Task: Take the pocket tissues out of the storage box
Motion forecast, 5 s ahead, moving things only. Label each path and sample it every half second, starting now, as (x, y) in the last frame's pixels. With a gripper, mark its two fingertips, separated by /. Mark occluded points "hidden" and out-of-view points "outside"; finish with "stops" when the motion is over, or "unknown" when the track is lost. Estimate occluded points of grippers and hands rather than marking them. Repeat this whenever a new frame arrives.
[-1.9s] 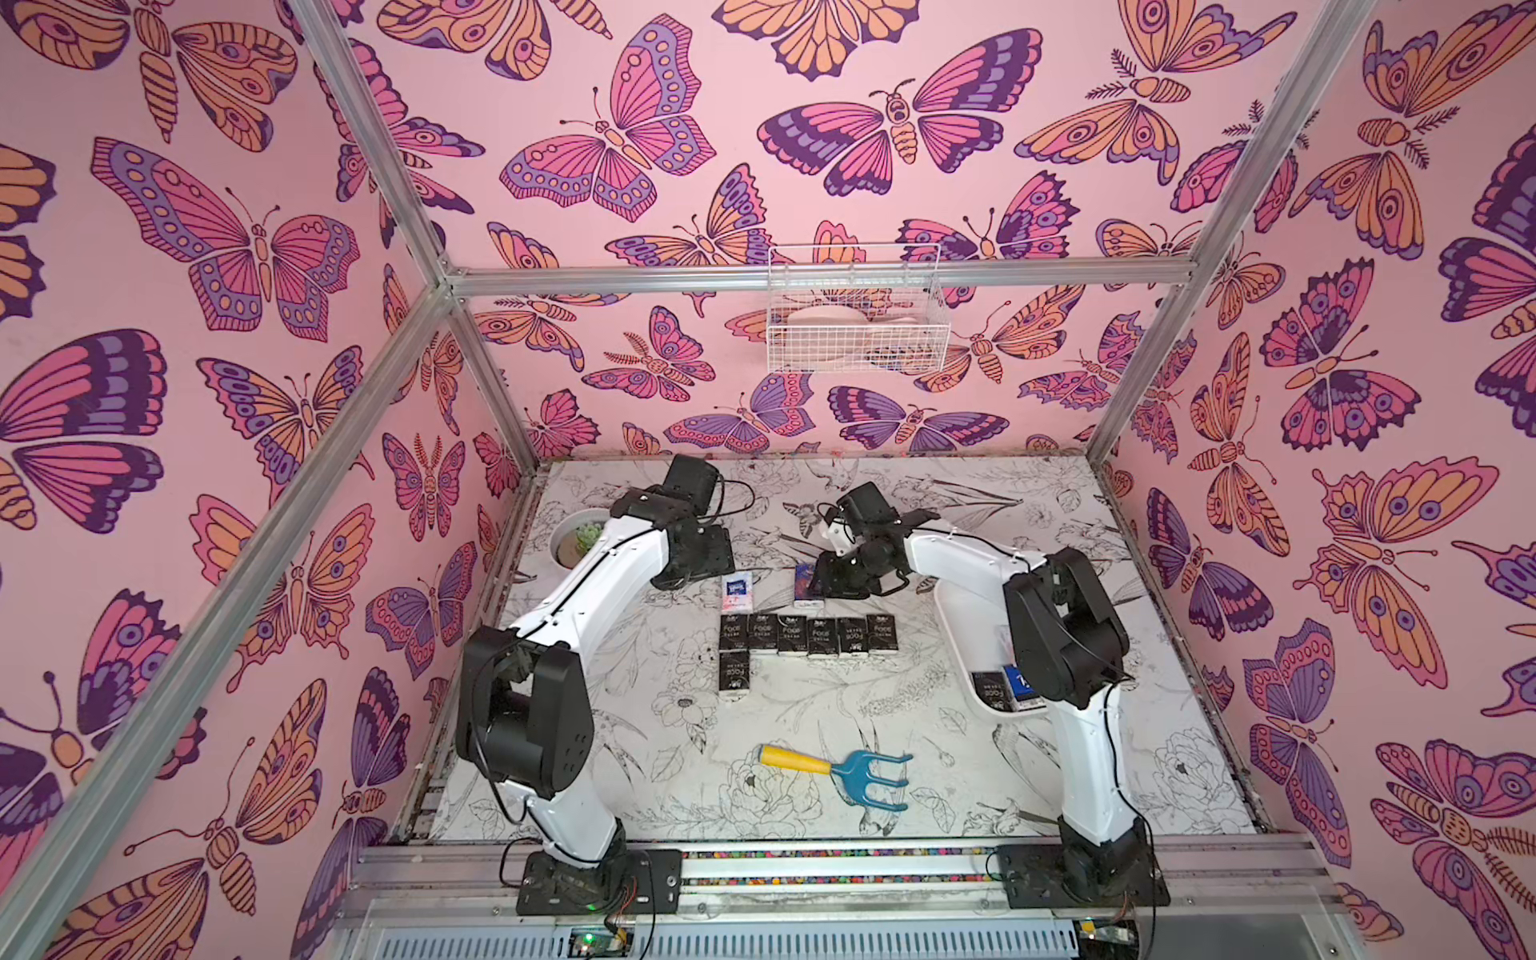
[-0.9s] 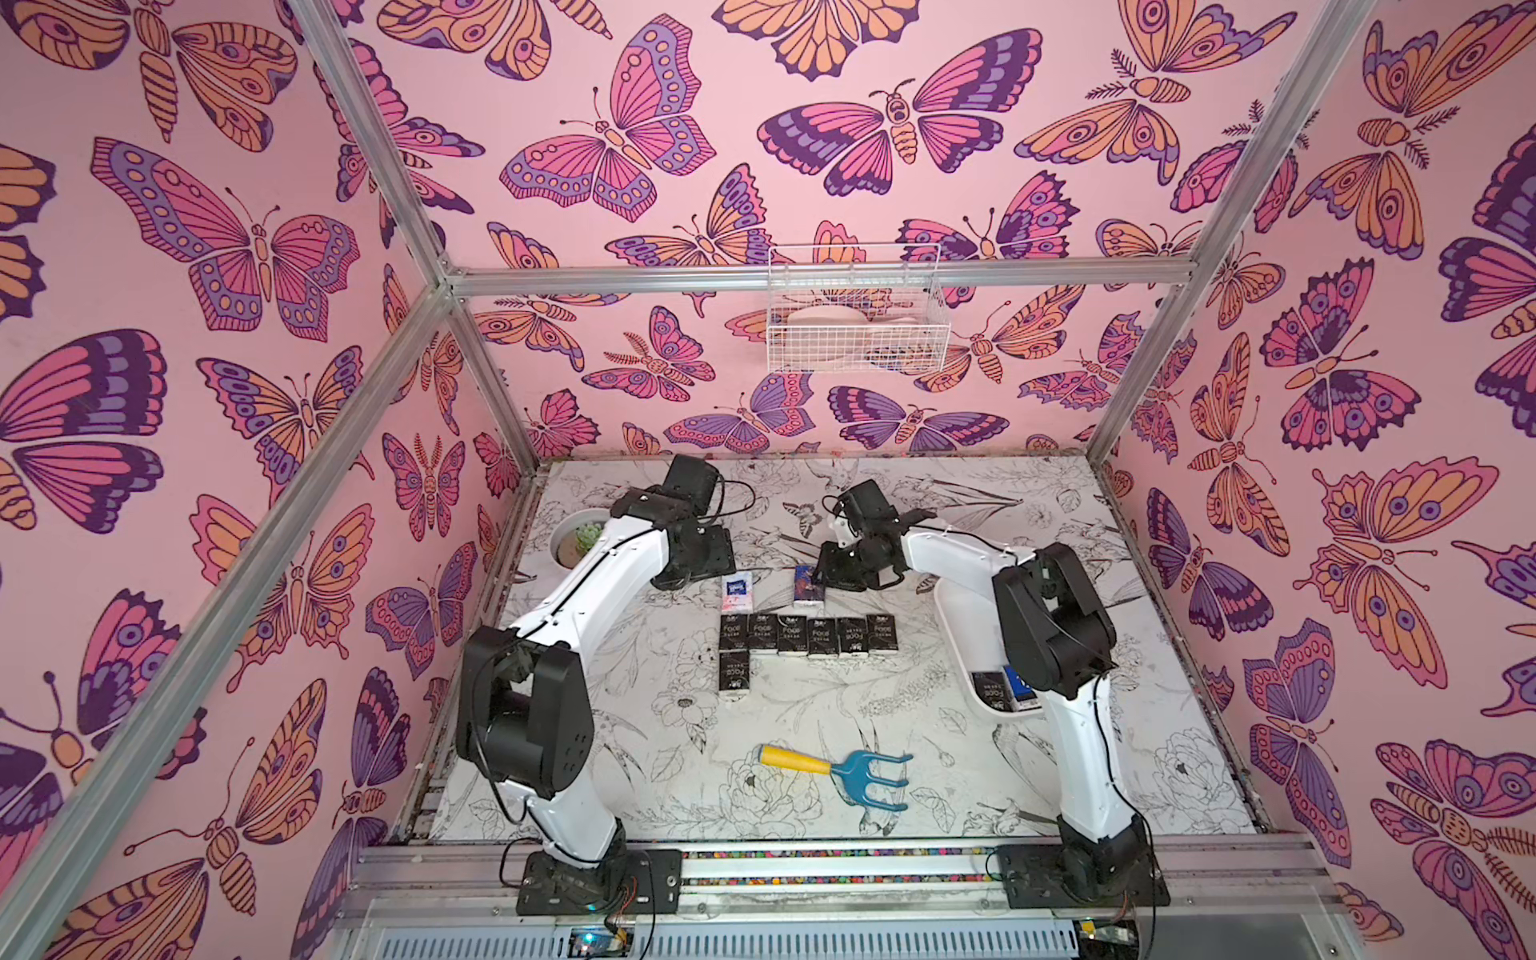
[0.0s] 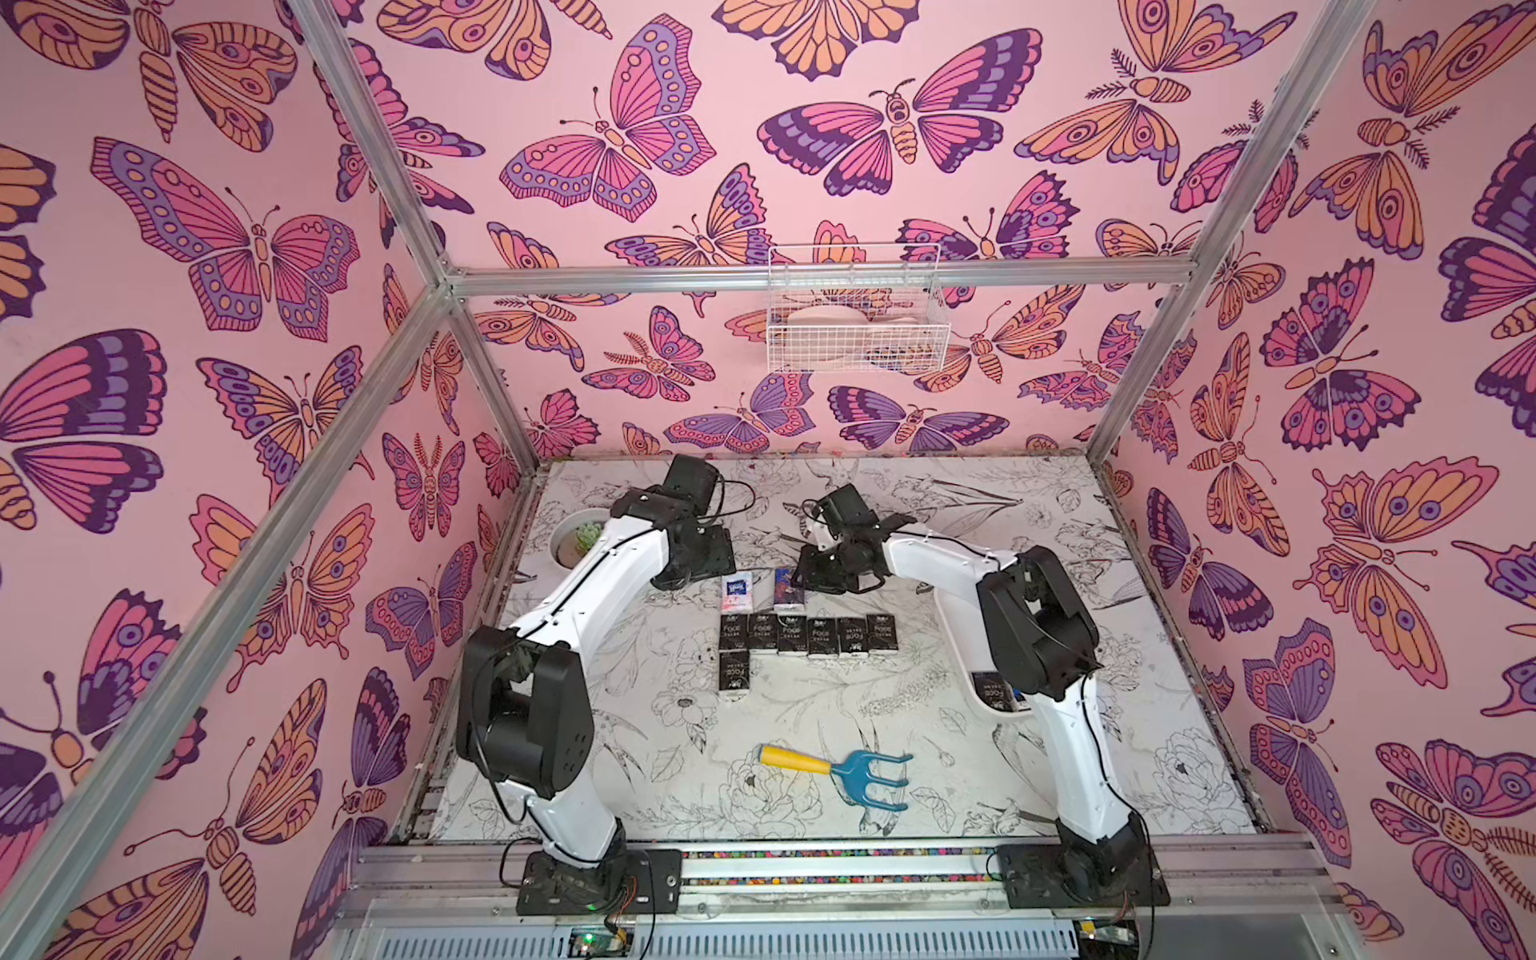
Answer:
robot's right gripper: (790, 583)/(804, 585) (775, 582)/(789, 584) (770, 586)/(783, 588) (765, 586)/(786, 589) (808, 560)/(835, 565) (969, 615)/(1010, 617) (997, 646)/(1038, 639) (997, 655)/(1036, 644) (1009, 649)/(1025, 644) (996, 594)/(1010, 591) (859, 564)/(872, 561)

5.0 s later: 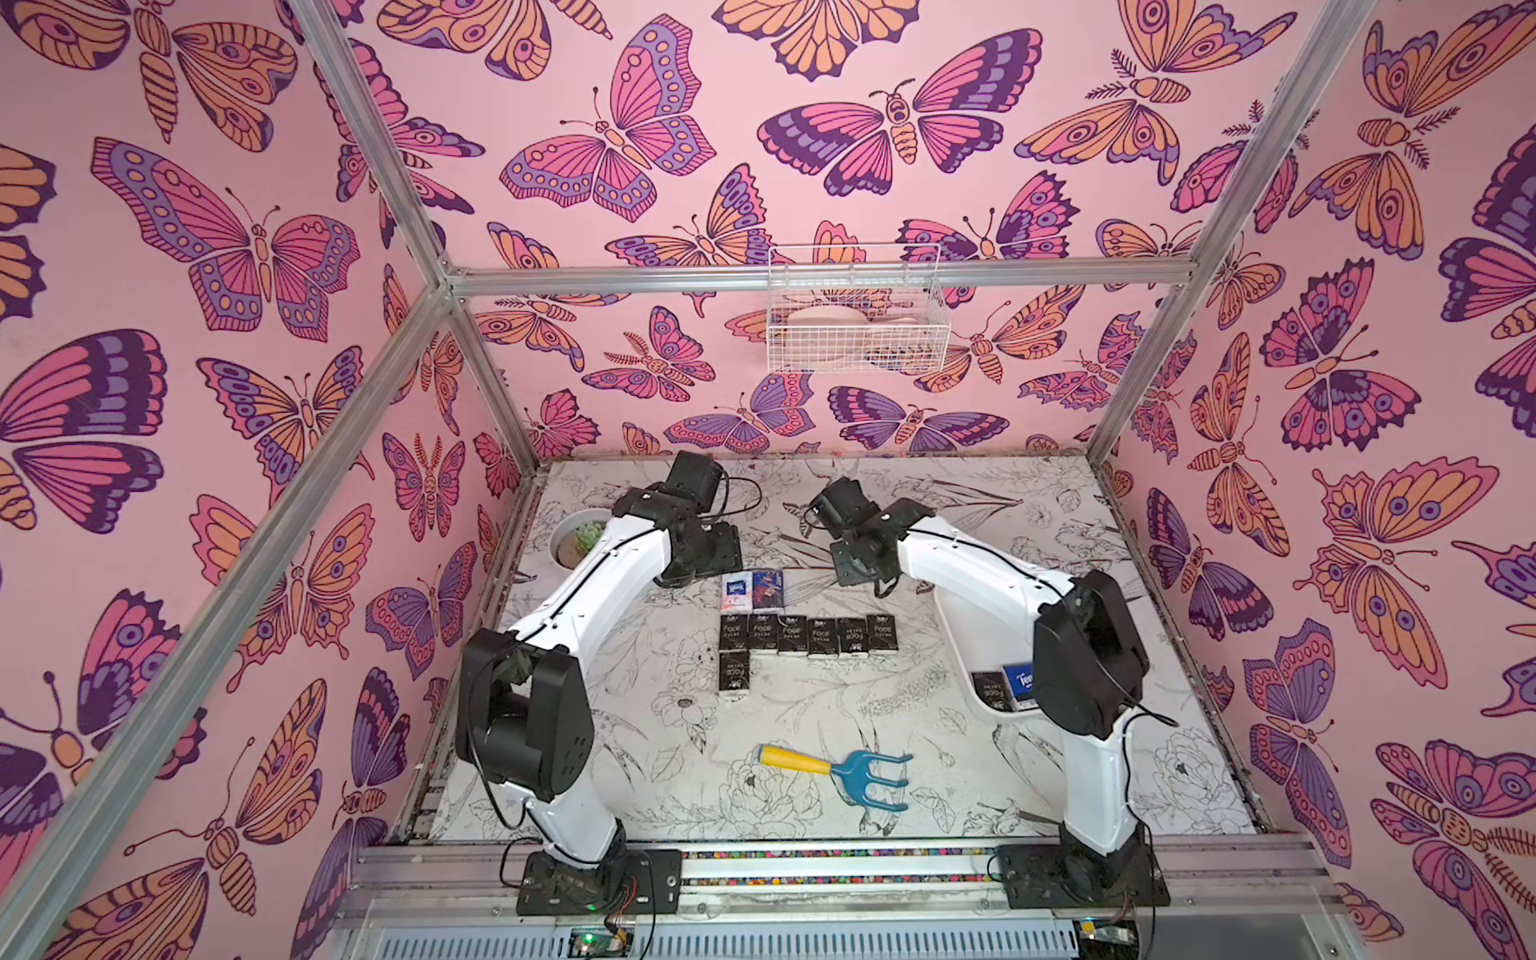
pink tissue pack: hidden (838, 586) (838, 586) (836, 586) (824, 588) (809, 588) stops
robot's right gripper: (859, 564)/(872, 561) (829, 577)/(851, 574) (833, 557)/(858, 558) (831, 574)/(850, 576) (823, 574)/(838, 579) (807, 579)/(822, 585) (800, 580)/(815, 586) (797, 581)/(813, 588) (806, 568)/(830, 577) (934, 594)/(969, 599) (999, 653)/(1040, 668)

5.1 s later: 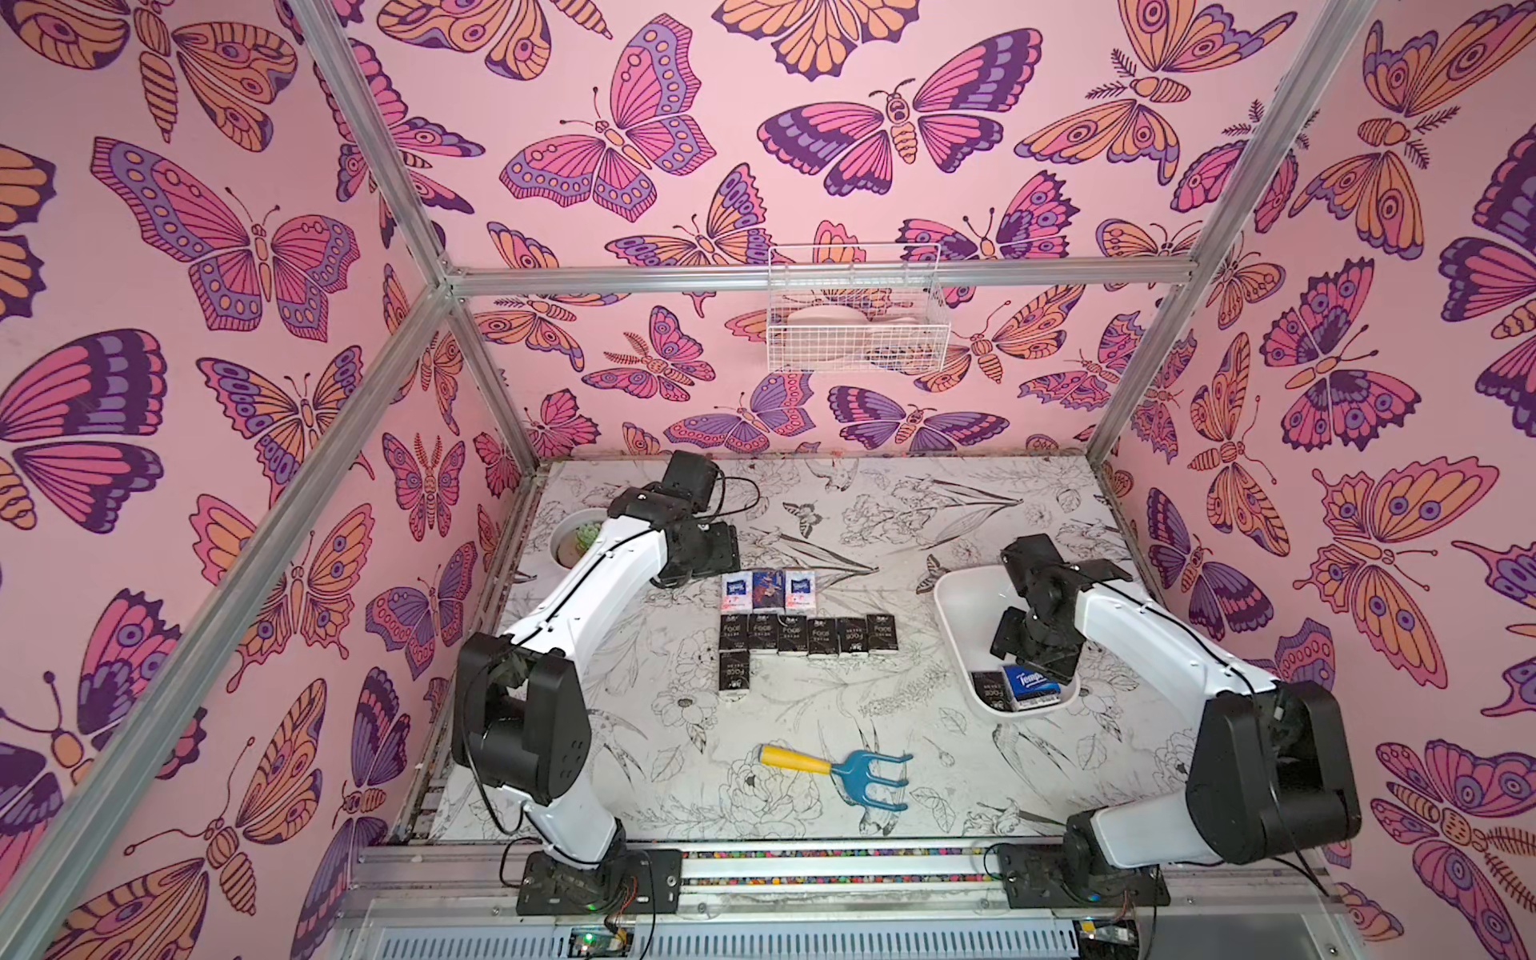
bright blue Tempo tissue pack: (1032, 682) (1025, 674) (991, 631) (991, 634) (989, 629) (985, 622) (989, 614) (929, 545) (862, 583) stops
robot's right gripper: (1003, 658)/(1043, 675) (989, 662)/(1025, 681) (961, 614)/(992, 631) (971, 633)/(1002, 657) (977, 615)/(1005, 640) (974, 611)/(995, 632) (982, 606)/(997, 619) (918, 543)/(934, 550) (851, 582)/(868, 584) stops

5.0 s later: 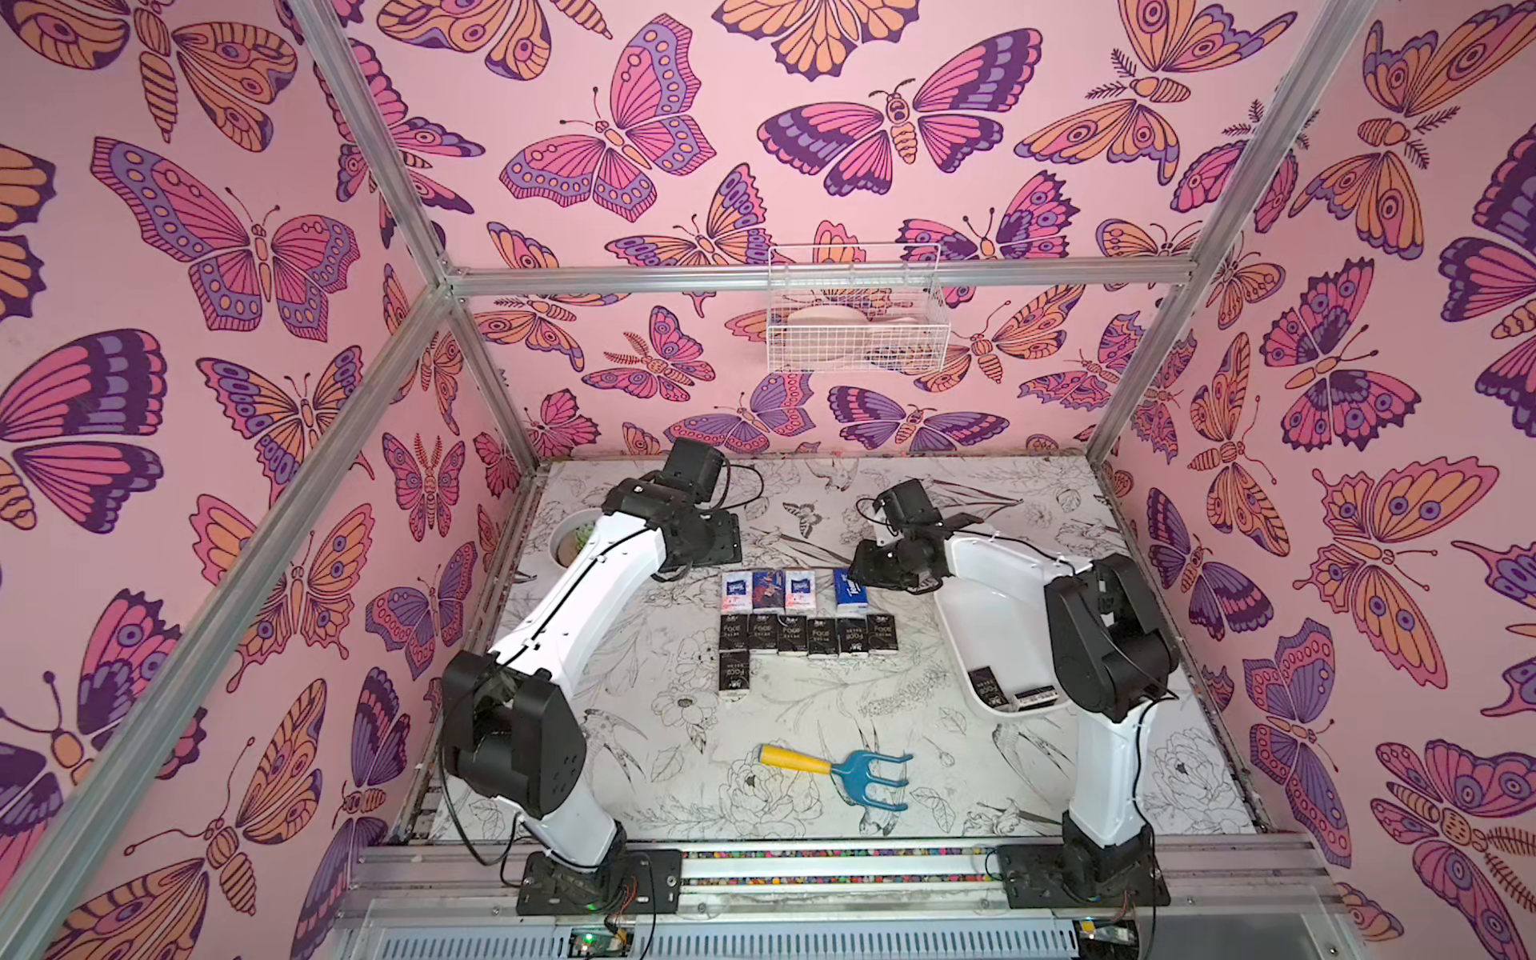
robot's right gripper: (847, 575)/(866, 578) (841, 580)/(857, 584) (832, 583)/(847, 587) (827, 584)/(844, 590) (840, 574)/(863, 582) (957, 602)/(989, 615) (976, 668)/(1012, 682) (971, 661)/(994, 671) (970, 619)/(999, 631) (978, 672)/(1013, 686) (971, 684)/(993, 695)

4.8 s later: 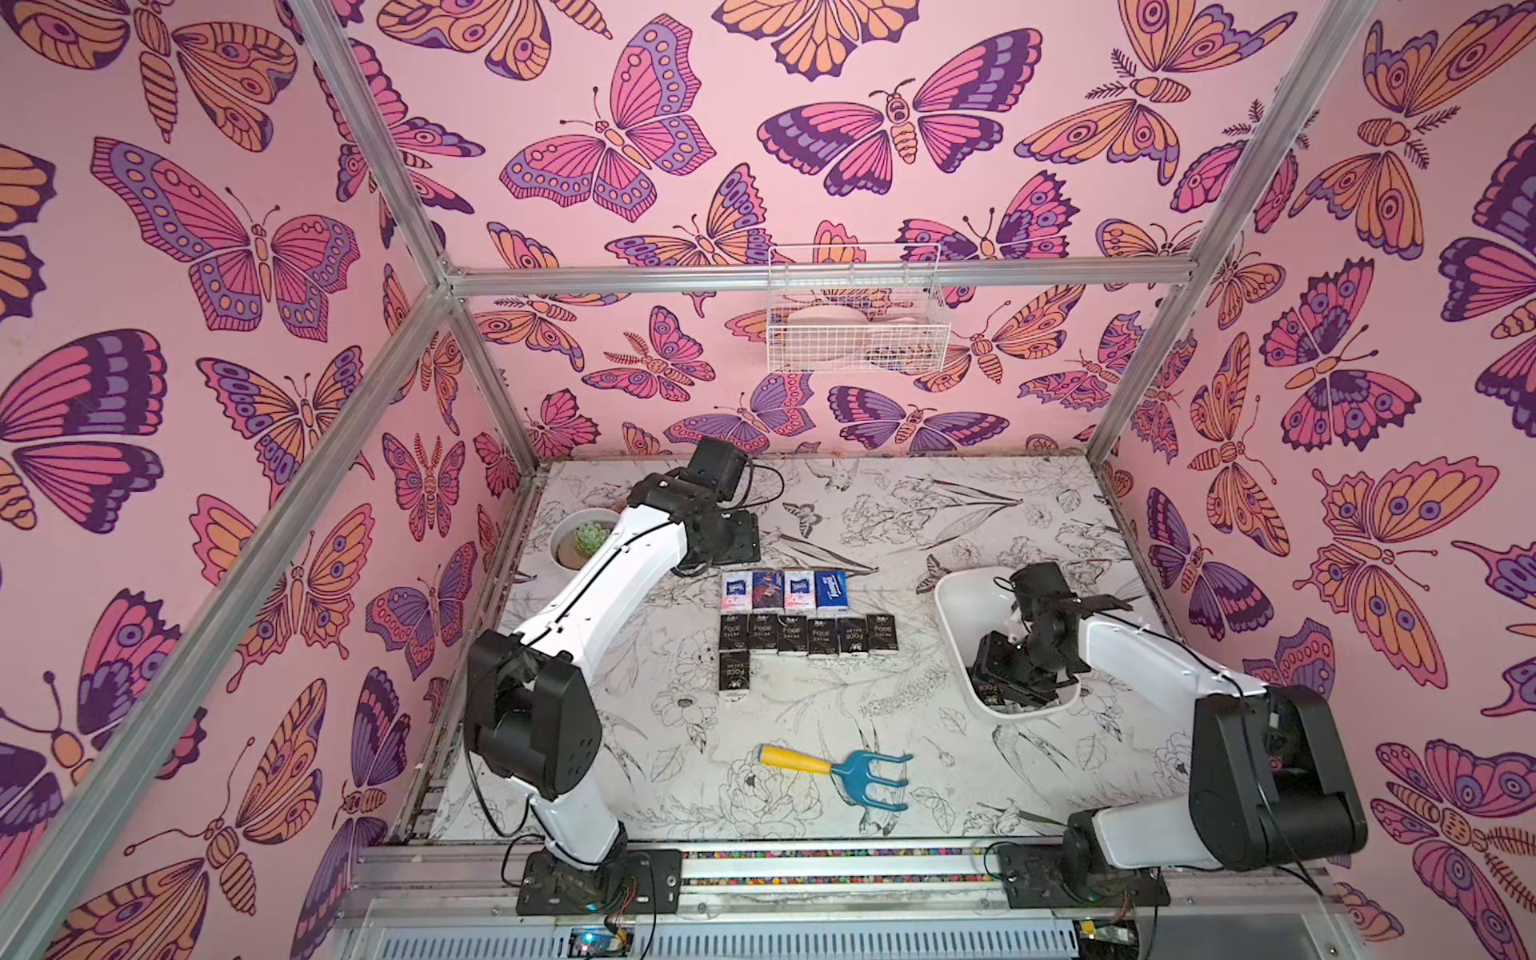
black tissue pack: (986, 684) (989, 679) (995, 641) (876, 641) (814, 679) (814, 677) (806, 678) (793, 676) (779, 670) (770, 668) (766, 669)
robot's right gripper: (968, 680)/(1001, 695) (979, 680)/(991, 686) (996, 638)/(1006, 642) (875, 642)/(885, 644) (806, 675)/(830, 679) (821, 663)/(838, 665) (817, 681)/(830, 683) (800, 685)/(812, 690) (786, 674)/(798, 679) (775, 672)/(787, 677) (773, 673)/(788, 679)

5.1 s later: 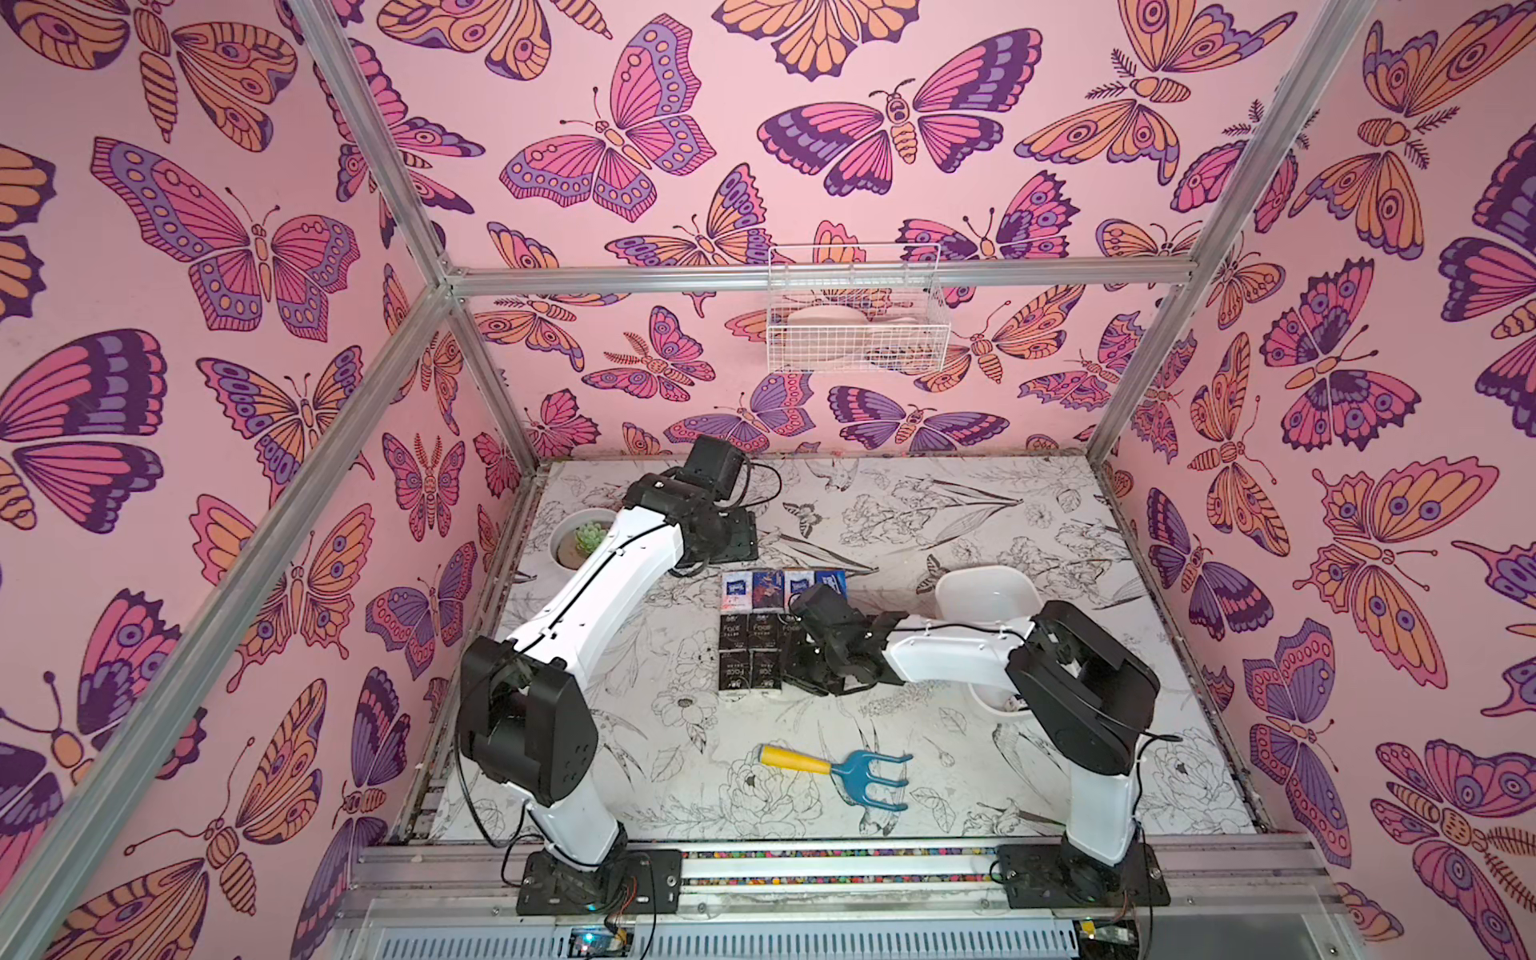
black tissue pack: (1034, 696) (1034, 696) (1034, 696) (1034, 696) (1033, 696) (1029, 697) (1026, 698) (1026, 698) (1021, 674) (1006, 626) (1020, 629)
robot's right gripper: (772, 673)/(788, 679) (773, 667)/(796, 674) (933, 625)/(960, 643) (1006, 678)/(1040, 701) (998, 668)/(1031, 691) (988, 615)/(1019, 636) (997, 674)/(1034, 694) (993, 696)/(1030, 715) (995, 678)/(1027, 694) (981, 618)/(1010, 634) (986, 622)/(1016, 642)

